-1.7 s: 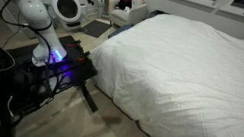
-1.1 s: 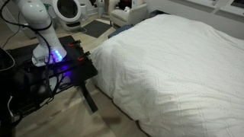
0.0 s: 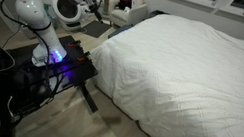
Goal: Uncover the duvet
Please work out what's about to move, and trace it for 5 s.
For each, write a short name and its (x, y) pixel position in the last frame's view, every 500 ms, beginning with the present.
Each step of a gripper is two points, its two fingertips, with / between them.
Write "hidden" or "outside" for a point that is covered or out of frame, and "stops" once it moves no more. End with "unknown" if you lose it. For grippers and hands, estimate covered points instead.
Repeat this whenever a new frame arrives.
gripper: (102, 23)/(100, 21) (105, 30)/(103, 27) (104, 38)/(103, 35) (105, 42)/(103, 40) (109, 44)/(106, 43) (110, 46)/(106, 44) (109, 46)/(108, 45) (110, 46)/(110, 46) (110, 45)/(110, 45) (113, 37)/(113, 37) (124, 26)/(124, 26)

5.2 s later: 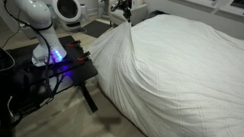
gripper: (130, 22)/(130, 22) (148, 12)/(148, 12) (168, 6)/(168, 6) (187, 0)/(187, 0) (208, 0)/outside (218, 0)/outside outside outside outside (130, 1)/outside (121, 5)/(117, 5)

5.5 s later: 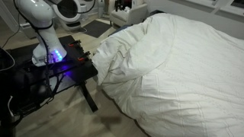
white duvet: (177, 72) (177, 72) (177, 72) (177, 72) (177, 72) (177, 72) (178, 73) (178, 73) (180, 74) (181, 74) (182, 73)
gripper: (121, 11)/(117, 12) (121, 18)/(118, 20) (121, 26)/(118, 27) (121, 32)/(119, 34) (120, 37)/(119, 39) (120, 40)/(120, 41) (126, 38)/(126, 38) (137, 32)/(137, 32) (151, 24)/(151, 24) (163, 12)/(163, 12) (173, 3)/(173, 3)

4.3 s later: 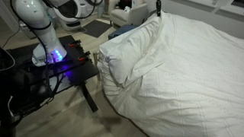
gripper: (159, 16)/(159, 16) (170, 5)/(170, 5) (179, 1)/(179, 1) outside outside outside outside (148, 0)/(143, 1) (146, 3)/(139, 4) (147, 4)/(140, 4) (155, 15)/(146, 14)

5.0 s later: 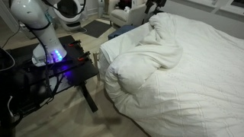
gripper: (155, 15)/(146, 14) (155, 26)/(148, 20) (156, 35)/(148, 27) (155, 44)/(148, 35) (157, 54)/(150, 45) (157, 61)/(151, 52) (157, 64)/(152, 55) (155, 65)/(151, 56) (155, 64)/(151, 56) (151, 66)/(147, 58) (139, 71)/(136, 63)

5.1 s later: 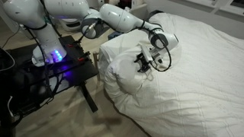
white duvet: (184, 76) (184, 76) (184, 76) (184, 77) (184, 77) (185, 78) (186, 78) (187, 78) stops
gripper: (138, 72)/(135, 63) (132, 74)/(129, 65) (129, 74)/(127, 69) (133, 72)/(133, 72) (141, 70)/(140, 70) (149, 64)/(149, 64) (159, 58)/(159, 58) (171, 54)/(171, 54) (182, 49)/(182, 49) (188, 45)/(188, 45) (193, 42)/(189, 38)

